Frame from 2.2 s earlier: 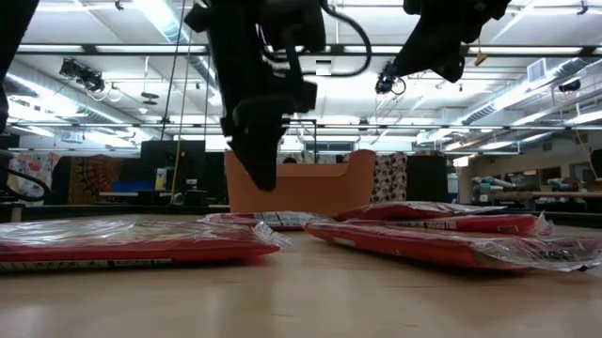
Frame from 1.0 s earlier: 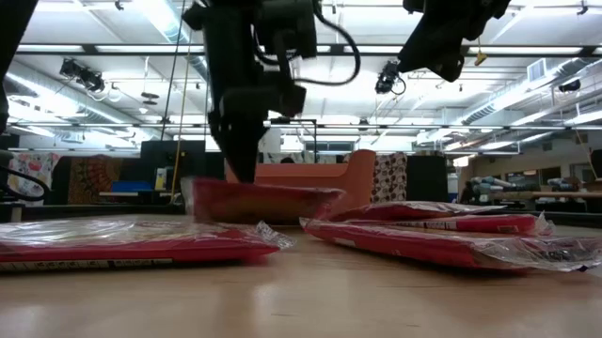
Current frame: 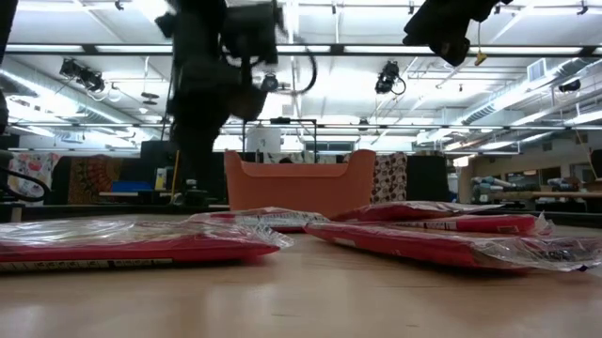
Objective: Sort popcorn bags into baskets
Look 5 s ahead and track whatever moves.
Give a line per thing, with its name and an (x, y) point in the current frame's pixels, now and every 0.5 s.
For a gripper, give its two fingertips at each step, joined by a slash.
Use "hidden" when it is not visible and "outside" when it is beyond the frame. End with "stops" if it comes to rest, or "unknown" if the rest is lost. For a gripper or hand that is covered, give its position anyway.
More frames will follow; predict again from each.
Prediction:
robot's left gripper: (200, 181)/(202, 178) (227, 196)/(231, 192) (224, 201)/(233, 191) (214, 225)/(218, 221) (210, 227)/(211, 227) (212, 186)/(212, 186) (255, 111)/(255, 111) (276, 113)/(280, 107) (357, 142)/(367, 131) (369, 174)/(362, 186) (362, 190)/(352, 201)
robot's right gripper: (406, 33)/(405, 44) (406, 33)/(406, 44) (404, 35)/(404, 45) (401, 31)/(401, 41) (401, 31)/(401, 42) (398, 24)/(398, 35) (400, 24)/(400, 35) (413, 54)/(414, 63) (462, 88)/(463, 96) (501, 77)/(503, 85) (494, 75)/(496, 83)

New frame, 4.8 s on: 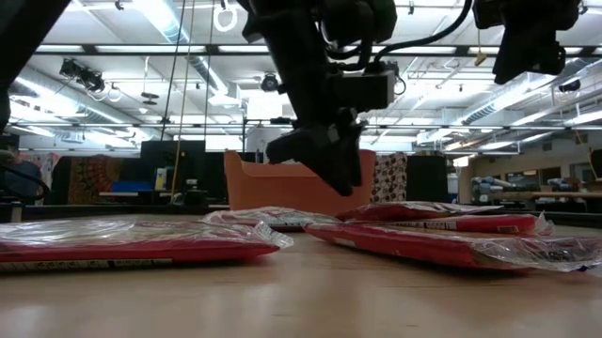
red popcorn bag in clear wrap: (267, 221) (267, 221) (263, 221) (253, 221) stops
red popcorn bag in clear wrap: (414, 211) (414, 210) (394, 182) (344, 114) (306, 135) hidden hidden hidden hidden hidden hidden
robot's left gripper: (358, 184)/(349, 195) (366, 213)/(355, 226) (349, 214)/(348, 215) (322, 86)/(322, 86) (287, 134)/(287, 134) (297, 129)/(306, 120) (295, 121)/(300, 107) (128, 122)/(105, 81) outside (1, 184)/outside outside
robot's right gripper: (496, 74)/(498, 83) (492, 73)/(494, 81) (489, 73)/(491, 81) (481, 75)/(483, 82) (462, 64)/(465, 72) (455, 56)/(457, 65) (448, 47)/(450, 56) stops

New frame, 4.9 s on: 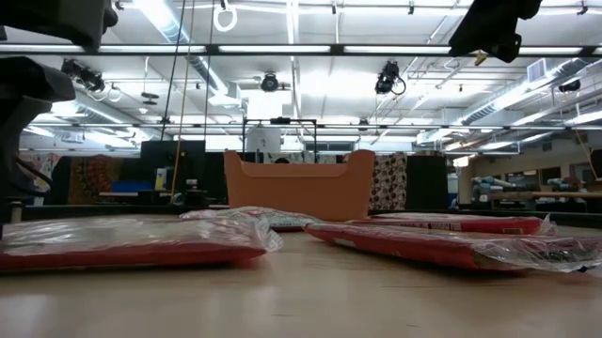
red popcorn bag in clear wrap: (118, 243) (121, 223) (124, 204) (127, 187) (142, 181) (169, 174) (201, 170) (229, 135) (293, 107) (300, 135) hidden
robot's left gripper: outside outside outside outside (39, 99)/(39, 99) (100, 108)/(100, 108) (157, 102)/(157, 101) (179, 56)/(182, 40) outside (205, 11)/(211, 2) (195, 46)/(199, 41)
robot's right gripper: (451, 46)/(451, 54) (451, 45)/(451, 54) (447, 42)/(447, 50) (397, 14)/(390, 27) (363, 61)/(342, 90) (330, 99)/(303, 110) (308, 158)/(299, 158) (301, 130)/(300, 130) (332, 81)/(332, 81) (325, 120)/(325, 119) (315, 140)/(316, 137)

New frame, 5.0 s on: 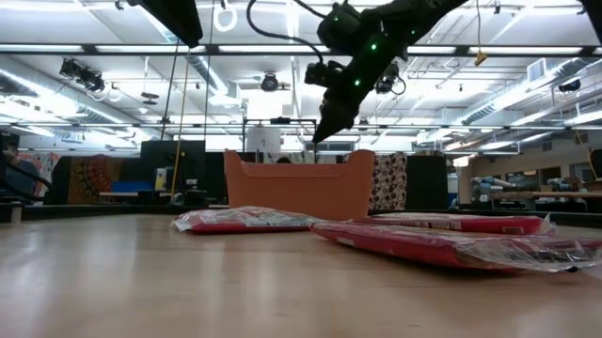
red popcorn bag in clear wrap: (249, 221) (249, 221) (249, 221) (249, 221) (253, 221) (257, 221) (265, 215) (277, 222) (279, 224) stops
robot's left gripper: (195, 46)/(199, 41) (229, 39)/(234, 29) (212, 163)/(213, 158) (206, 205)/(217, 198) (201, 221)/(215, 206) (200, 238)/(213, 231) (209, 214)/(209, 214) (243, 166)/(243, 166) (255, 150)/(258, 145) (287, 167)/(307, 151) (293, 220)/(315, 208)
robot's right gripper: (315, 140)/(316, 137) (338, 71)/(341, 76) (405, 37)/(406, 48) (423, 9)/(423, 22) (420, 15)/(420, 27) (418, 16)/(418, 27) (416, 16)/(416, 28) (370, 53)/(366, 64) (359, 111)/(355, 119) (368, 66)/(367, 75) (382, 35)/(381, 46)

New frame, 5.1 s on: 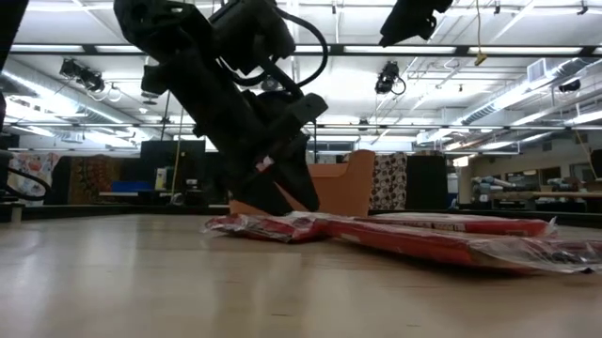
red popcorn bag in clear wrap: (280, 226) (282, 225) (295, 178) (294, 125) (293, 125) (293, 160) hidden hidden hidden hidden hidden
robot's left gripper: (293, 226)/(314, 216) (298, 224)/(299, 223) (300, 158)/(301, 157) (301, 92)/(301, 92) (296, 92)/(296, 92) (294, 130)/(294, 130) (300, 123)/(305, 122) (329, 90)/(334, 73) (293, 87)/(302, 69) (277, 67)/(288, 42) (290, 51)/(302, 23)
robot's right gripper: (383, 35)/(382, 45) (385, 37)/(385, 47) (394, 43)/(392, 53) (394, 46)/(393, 55) (393, 49)/(393, 57) (391, 53)/(393, 59) (391, 57)/(394, 63) (411, 57)/(410, 67) (457, 84)/(453, 91) (480, 138)/(474, 146) (501, 206)/(499, 210)

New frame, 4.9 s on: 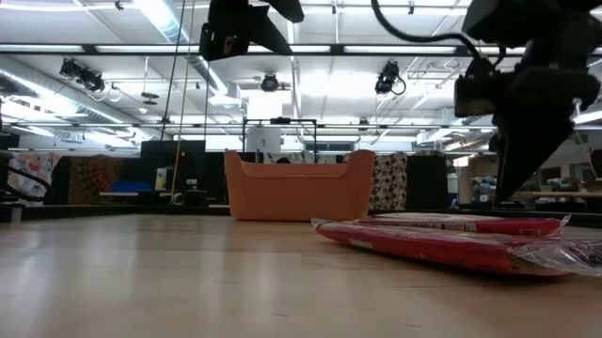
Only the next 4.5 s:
red popcorn bag in clear wrap: (462, 226) (393, 223) (363, 224) (333, 226) (333, 226) (334, 226) (334, 219) (320, 181) (314, 85) (296, 143)
red popcorn bag in clear wrap: (461, 249) (446, 256) (439, 258) (433, 260) stops
robot's left gripper: (288, 51)/(300, 22) (280, 51)/(293, 22) (236, 65)/(244, 45) (232, 117)/(236, 107) (249, 173)/(237, 177) (255, 223)/(234, 245) (254, 231)/(248, 239) (250, 170)/(250, 170) (267, 86)/(267, 86) (262, 133)/(262, 133)
robot's right gripper: (504, 194)/(500, 198) (444, 227)/(445, 234) (401, 177)/(396, 183) (456, 148)/(448, 150) (493, 143)/(488, 147) (505, 125)/(501, 131) (506, 123)/(503, 130) (501, 124)/(498, 130) (484, 122)/(481, 127) (479, 118)/(480, 125)

